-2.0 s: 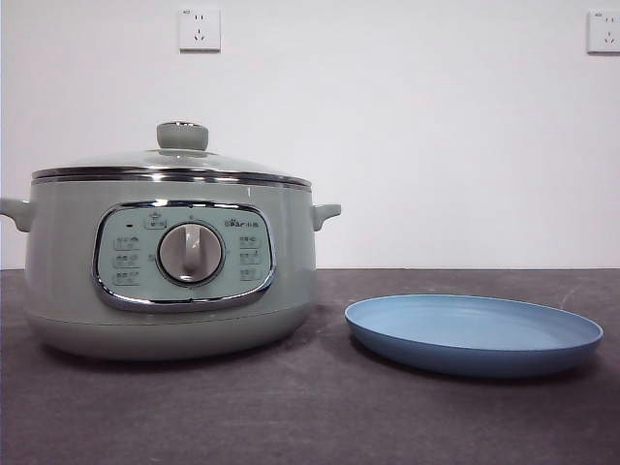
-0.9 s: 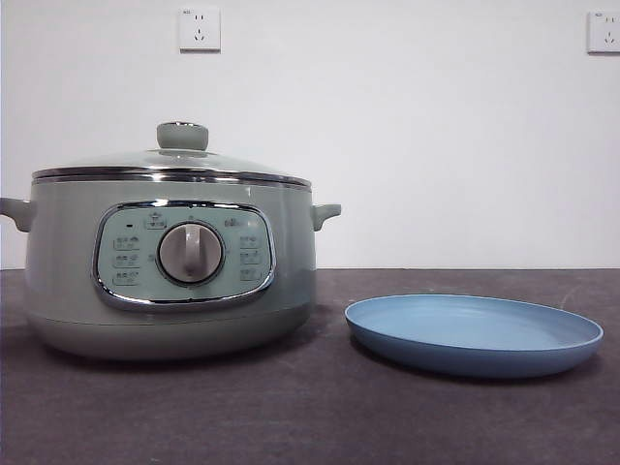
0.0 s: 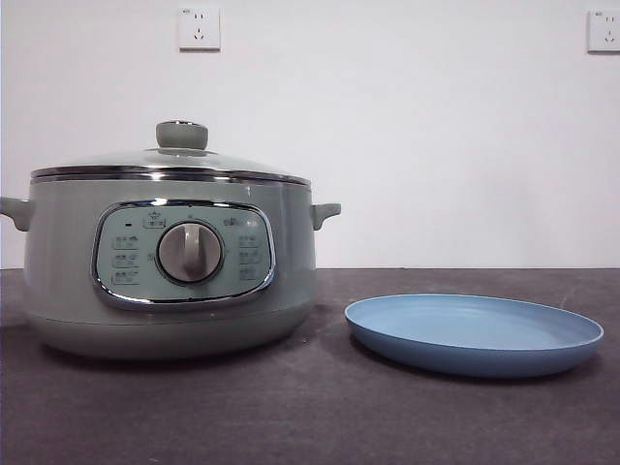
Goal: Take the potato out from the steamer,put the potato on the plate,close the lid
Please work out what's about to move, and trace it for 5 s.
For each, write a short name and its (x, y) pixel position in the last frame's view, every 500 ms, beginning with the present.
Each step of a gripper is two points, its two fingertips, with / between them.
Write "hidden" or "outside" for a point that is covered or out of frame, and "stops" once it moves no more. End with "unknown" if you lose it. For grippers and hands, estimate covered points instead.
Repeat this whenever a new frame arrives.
glass lid with knob: (171, 161) (171, 161) (171, 161) (171, 161) (169, 161) (169, 158) (152, 103) (108, 12) hidden hidden hidden
left gripper: outside outside (138, 61)/(198, 31) (153, 137)/(214, 125) (159, 141)/(210, 139) (160, 139)/(207, 142) (158, 98)/(203, 102) outside outside outside outside
right gripper: outside outside outside outside outside outside outside outside (232, 27)/(305, 57) (145, 145)/(225, 166) (147, 250)/(208, 254)

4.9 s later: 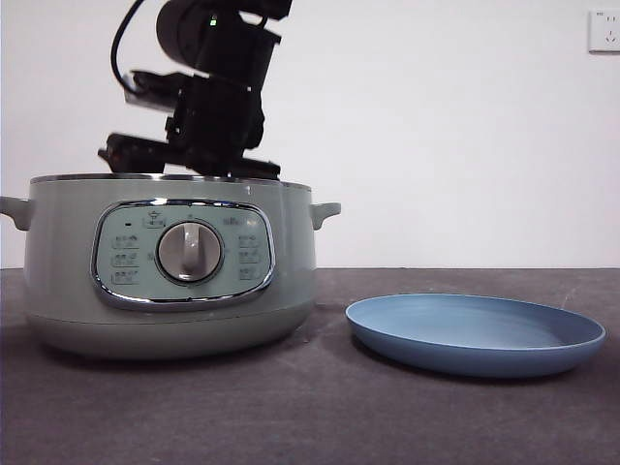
glass lid with knob: hidden hidden hidden hidden hidden hidden hidden (171, 63) (179, 102) (183, 152) (177, 159)
orange-brown potato: hidden hidden hidden (474, 149) (470, 264) (467, 299) (469, 310) stops
left gripper: outside outside outside outside outside outside outside (157, 28)/(206, 27) (165, 70)/(214, 70) (171, 127)/(219, 129) (167, 139)/(214, 145)
right gripper: (147, 250)/(208, 254) outside outside (441, 155)/(506, 138) (436, 268)/(500, 254) (433, 302)/(497, 290) (427, 206)/(502, 214) (453, 68)/(537, 97) (479, 35)/(566, 65) (484, 37)/(572, 65) (484, 37)/(572, 65)

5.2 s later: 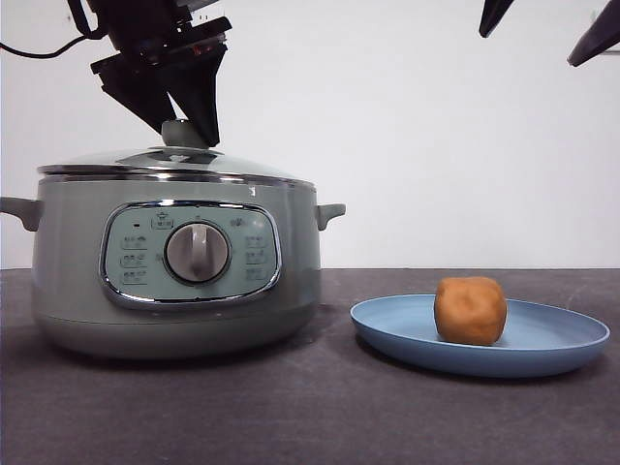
left gripper: (168, 139)/(215, 146) (160, 133)/(219, 145) (163, 9)/(225, 0) outside outside outside outside outside outside outside outside
right gripper: (484, 37)/(572, 65) (486, 41)/(573, 70) (463, 19)/(544, 74) outside outside outside outside outside outside outside outside

